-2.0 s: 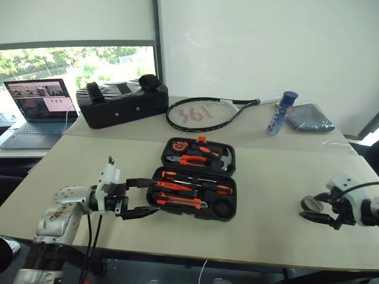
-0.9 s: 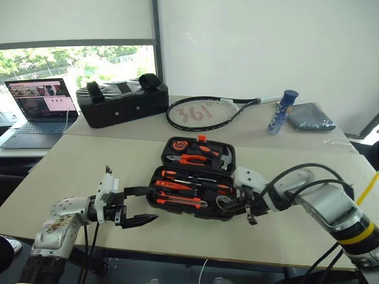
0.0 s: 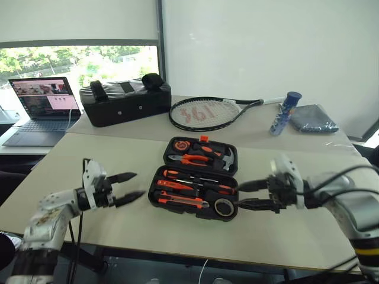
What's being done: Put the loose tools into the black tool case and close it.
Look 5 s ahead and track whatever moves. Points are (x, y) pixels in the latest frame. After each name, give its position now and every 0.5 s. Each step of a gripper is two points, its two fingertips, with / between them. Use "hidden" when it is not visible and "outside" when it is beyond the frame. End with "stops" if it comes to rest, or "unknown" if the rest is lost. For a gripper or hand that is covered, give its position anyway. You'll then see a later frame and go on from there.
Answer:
roll of black tape: (223, 206) (222, 206) (220, 209) (226, 224) (227, 227) (227, 227) (227, 227) (227, 226) (226, 224) (227, 231) (223, 240)
black tool case with orange latch: (194, 180) (194, 180) (191, 182) (193, 193) (194, 195) (194, 195) (194, 195) (193, 194) (193, 189) (193, 191) (189, 204)
left gripper: (137, 174)/(146, 192) (142, 169)/(143, 171) (148, 183)/(148, 186) (147, 199)/(147, 202) (142, 188)/(143, 190) (160, 173)/(161, 176) (163, 168)/(163, 171) (160, 166)/(160, 169) (156, 165)/(156, 168) (150, 169)/(151, 173) (144, 176)/(149, 203)
right gripper: (235, 189)/(233, 204) (241, 187)/(240, 189) (233, 189)/(233, 192) (238, 203)/(238, 206) (245, 190)/(238, 200) (232, 178)/(230, 183) (229, 174)/(229, 178) (229, 172)/(229, 176) (232, 172)/(232, 175) (241, 177)/(239, 181) (247, 184)/(236, 208)

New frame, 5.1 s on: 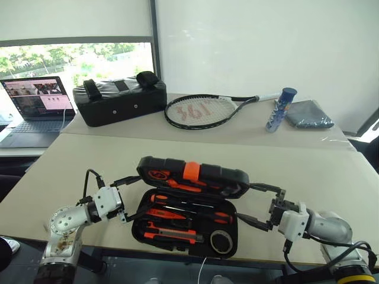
black tool case with orange latch: (188, 206) (183, 221) (186, 215) (190, 209) (194, 193) stops
left gripper: (142, 177)/(149, 210) (114, 192)/(123, 216) (124, 201)/(129, 215) (142, 209)/(142, 212) (149, 202)/(149, 205) (175, 174)/(176, 176) (198, 175)/(199, 177) (197, 178)/(197, 180) (194, 180)/(194, 182) (192, 181)/(193, 183) (126, 187)/(133, 202)
right gripper: (248, 185)/(235, 214) (266, 209)/(262, 238) (256, 210)/(253, 227) (238, 205)/(238, 208) (237, 185)/(237, 188) (218, 221)/(217, 223) (192, 220)/(191, 222) (190, 221)/(189, 222) (188, 217)/(188, 219) (191, 215)/(190, 217) (259, 212)/(256, 228)

